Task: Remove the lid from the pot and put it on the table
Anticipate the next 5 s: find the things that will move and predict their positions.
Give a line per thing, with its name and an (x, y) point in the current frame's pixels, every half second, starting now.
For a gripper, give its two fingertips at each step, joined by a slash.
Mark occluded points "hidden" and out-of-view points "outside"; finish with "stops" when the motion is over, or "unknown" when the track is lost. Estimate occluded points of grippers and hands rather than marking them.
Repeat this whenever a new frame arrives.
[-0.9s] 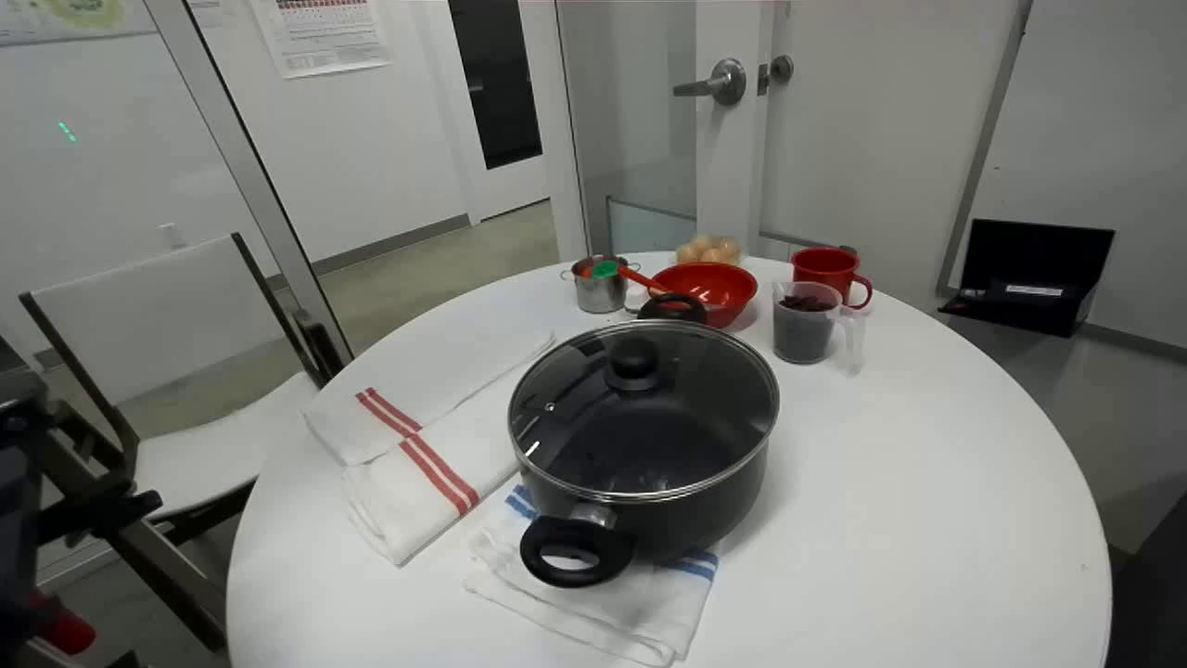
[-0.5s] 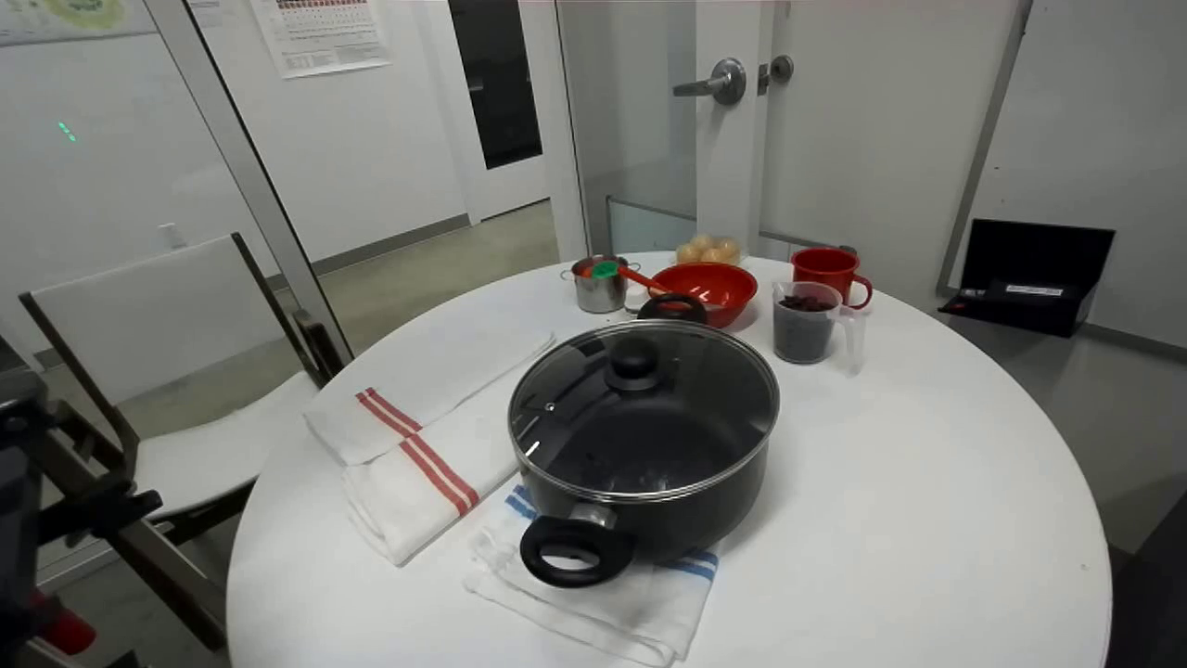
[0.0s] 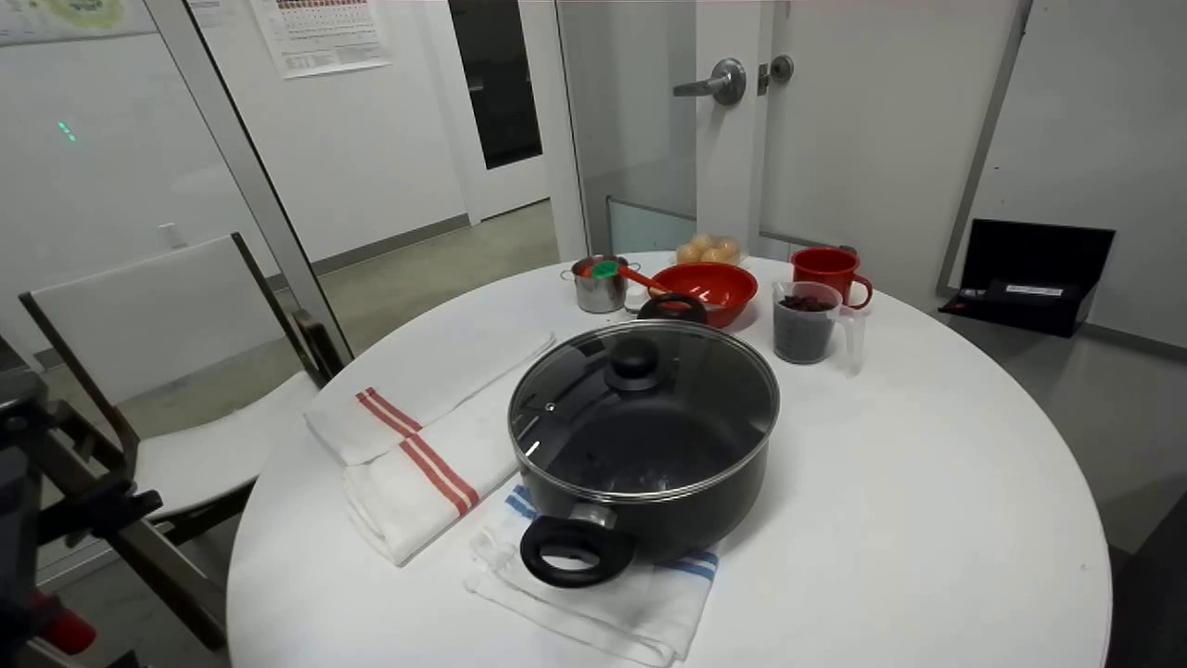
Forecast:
glass lid with black knob: (644, 410) (644, 410) (644, 410) (644, 410) (644, 410) (644, 410) (644, 410) (644, 410) (645, 407) (643, 373) (640, 327)
gripper: outside outside outside (524, 130)/(518, 120) (604, 252)/(588, 221) (623, 308)/(608, 270) (641, 359)/(626, 315) (645, 380)/(628, 337) (645, 381)/(634, 352) (646, 377)/(639, 353) (647, 303)/(638, 282)

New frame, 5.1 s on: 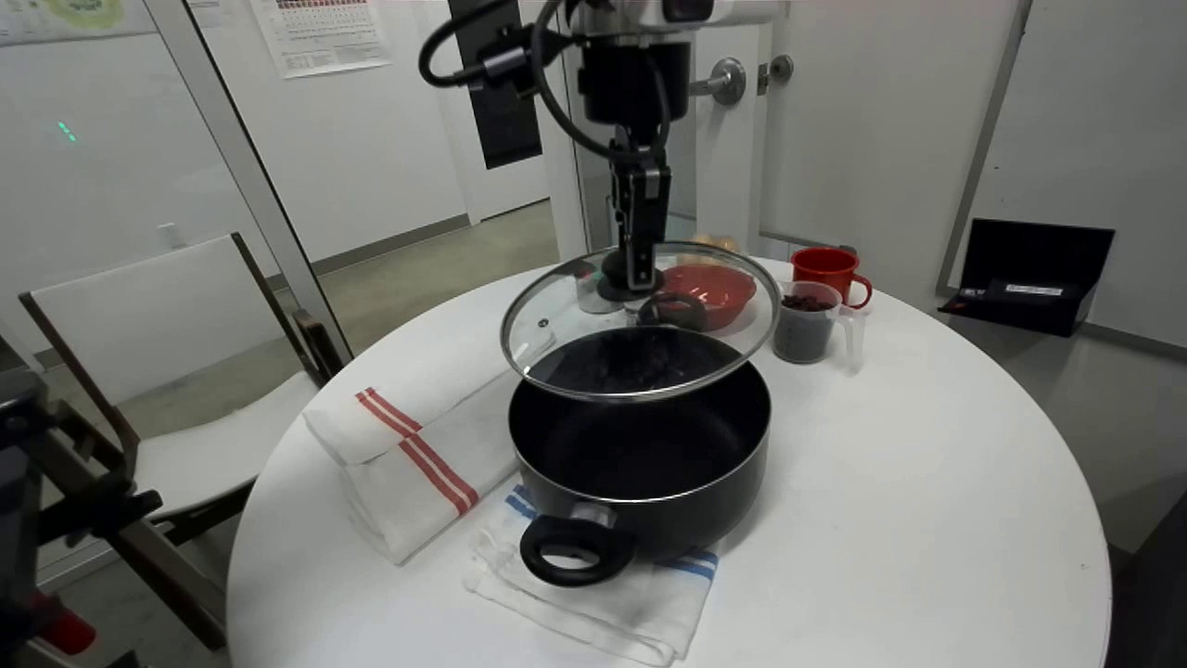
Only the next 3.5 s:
glass lid with black knob: (640, 321) (576, 261) (501, 254) (502, 285) (509, 322) (518, 361) stops
gripper: (642, 290)/(633, 270) (578, 227)/(567, 215) (510, 223)/(496, 216) (507, 254)/(493, 248) (518, 299)/(505, 292) (527, 339)/(514, 331) (532, 345)/(519, 336) (537, 326)/(517, 310)

